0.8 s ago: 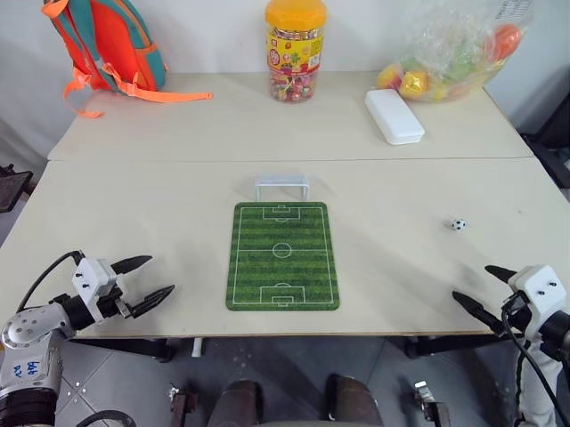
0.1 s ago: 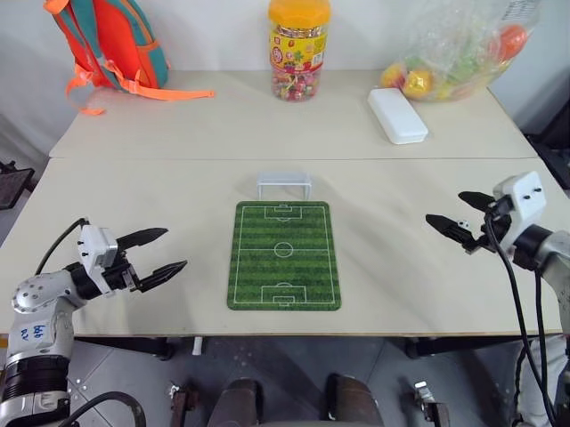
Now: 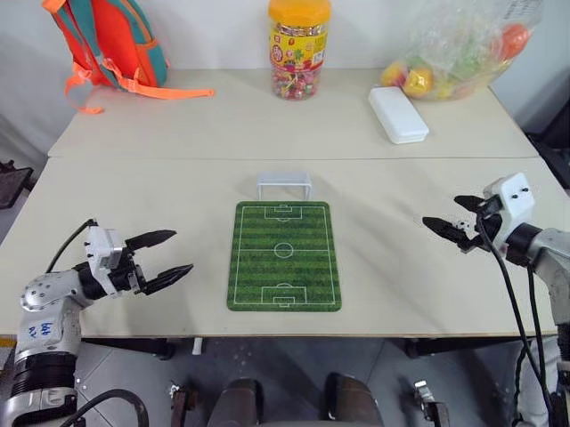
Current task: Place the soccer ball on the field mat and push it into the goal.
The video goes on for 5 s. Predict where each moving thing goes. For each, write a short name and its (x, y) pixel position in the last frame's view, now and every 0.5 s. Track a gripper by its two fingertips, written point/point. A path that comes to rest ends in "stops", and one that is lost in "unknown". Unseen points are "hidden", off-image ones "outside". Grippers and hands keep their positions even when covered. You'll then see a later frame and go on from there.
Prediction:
small black and white soccer ball: (461, 225) hidden hidden hidden (284, 278) (273, 291) (271, 292) stops
left gripper: (176, 232)/(193, 265) (180, 232)/(196, 266) (185, 232)/(199, 267) (189, 240)/(201, 276) (196, 255)/(202, 294) (202, 266)/(206, 307) (201, 267)/(206, 309) (199, 266)/(205, 309) (200, 259)/(205, 300) (199, 253)/(206, 294) (198, 254)/(204, 295)
right gripper: (453, 198)/(422, 219) (452, 205)/(429, 219) (450, 211)/(436, 219) (411, 192)/(401, 201) (297, 254)/(296, 270) (262, 285)/(264, 300) (260, 287)/(262, 302) (260, 285)/(262, 300) (258, 278)/(261, 299) (253, 269)/(257, 293) (259, 286)/(259, 296)

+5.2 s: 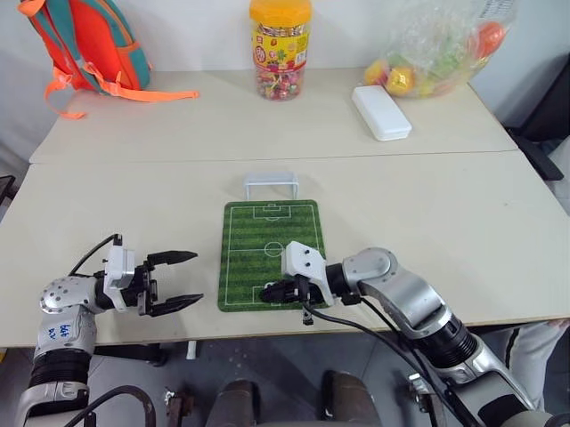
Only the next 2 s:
small black and white soccer ball: (270, 288) (266, 266) (271, 180) (279, 185) (287, 187)
left gripper: (198, 254)/(204, 295) (197, 253)/(203, 294) (197, 246)/(202, 286) (166, 229)/(183, 259) (126, 230)/(149, 261)
right gripper: (261, 293)/(260, 297) (263, 274)/(263, 278) (299, 210)/(298, 213) (352, 218)/(348, 240) (393, 206)/(384, 238)

